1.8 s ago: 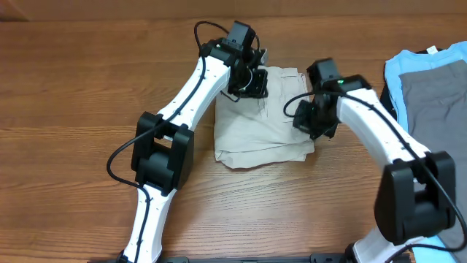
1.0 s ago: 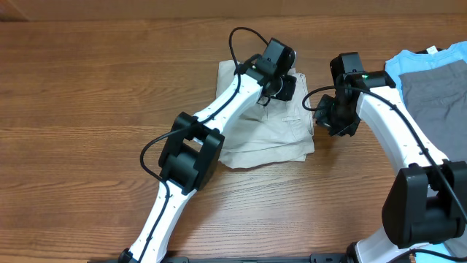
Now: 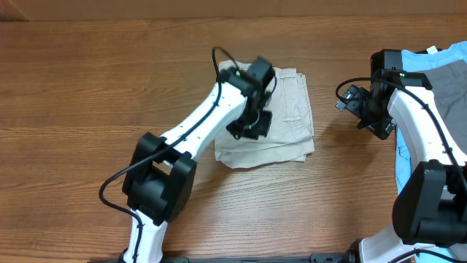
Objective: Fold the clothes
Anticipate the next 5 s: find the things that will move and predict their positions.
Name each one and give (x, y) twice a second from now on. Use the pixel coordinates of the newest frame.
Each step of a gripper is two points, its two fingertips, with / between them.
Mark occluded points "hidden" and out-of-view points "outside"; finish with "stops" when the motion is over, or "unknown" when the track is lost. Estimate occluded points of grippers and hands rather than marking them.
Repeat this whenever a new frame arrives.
folded beige shorts: (263, 115) (253, 117) (228, 117) (206, 118) (197, 118) (197, 118) (189, 97) (189, 97) (189, 97) (189, 97) (183, 97)
robot's left gripper: (256, 138)/(256, 138) (238, 152)/(241, 152) (169, 134)/(173, 133) (174, 123)/(174, 123) (233, 152)/(234, 152) (217, 162)/(217, 162) (201, 141)/(201, 141) (172, 120)/(199, 113) (153, 131)/(184, 115) (154, 143)/(182, 127) (167, 141)/(181, 133)

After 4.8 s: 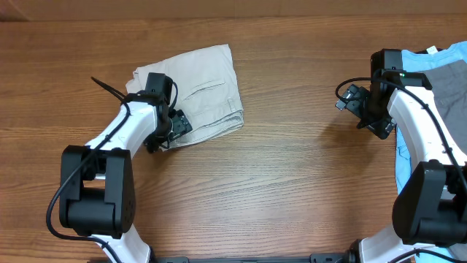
folded beige shorts: (189, 97) (173, 97) (158, 98) (109, 96) (94, 95) (93, 94) (93, 94) (85, 94) (76, 94) (68, 94) (64, 94)
robot's left gripper: (159, 145)/(183, 131) (171, 138)/(178, 135) (142, 137)/(144, 136) (86, 138)/(89, 136) (62, 142)/(81, 131) (101, 93)/(102, 93) (150, 82)/(150, 82) (141, 98)/(141, 98) (122, 104)/(122, 104) (111, 105)/(111, 105) (125, 95)/(125, 95)

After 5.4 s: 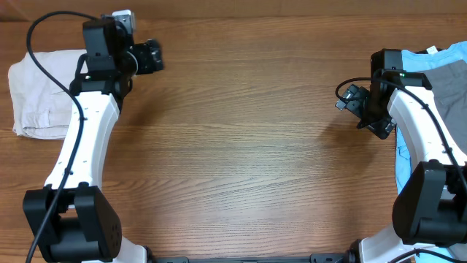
robot's right gripper: (343, 109)/(372, 129) (343, 109)/(372, 129) (343, 109)/(372, 129) (343, 109)/(372, 129) (343, 109)/(372, 129) (343, 109)/(372, 129) (329, 94)/(362, 113) (352, 86)/(388, 108) (390, 116)/(427, 134) (397, 162)/(434, 177) (389, 175)/(423, 187)

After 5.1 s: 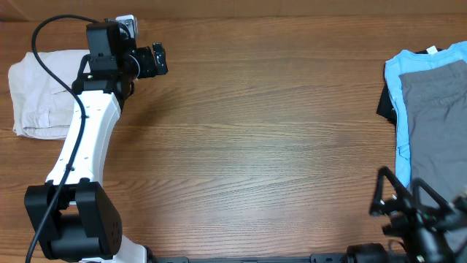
robot's right gripper: (380, 167)/(413, 178) (357, 151)/(382, 153) (352, 141)/(375, 141) (349, 141)/(372, 145) (347, 143)/(370, 152) (333, 148)/(371, 146) (327, 153)/(368, 145) (334, 149)/(374, 147) stops

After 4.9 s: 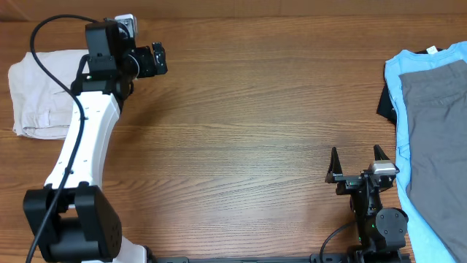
robot's left gripper: (127, 57)/(162, 51) (98, 37)/(143, 32) (105, 106)/(149, 104) (126, 168)/(164, 165) (109, 146)/(151, 144) (105, 145)/(149, 144) (115, 150)/(156, 149) (123, 155)/(160, 153) stops

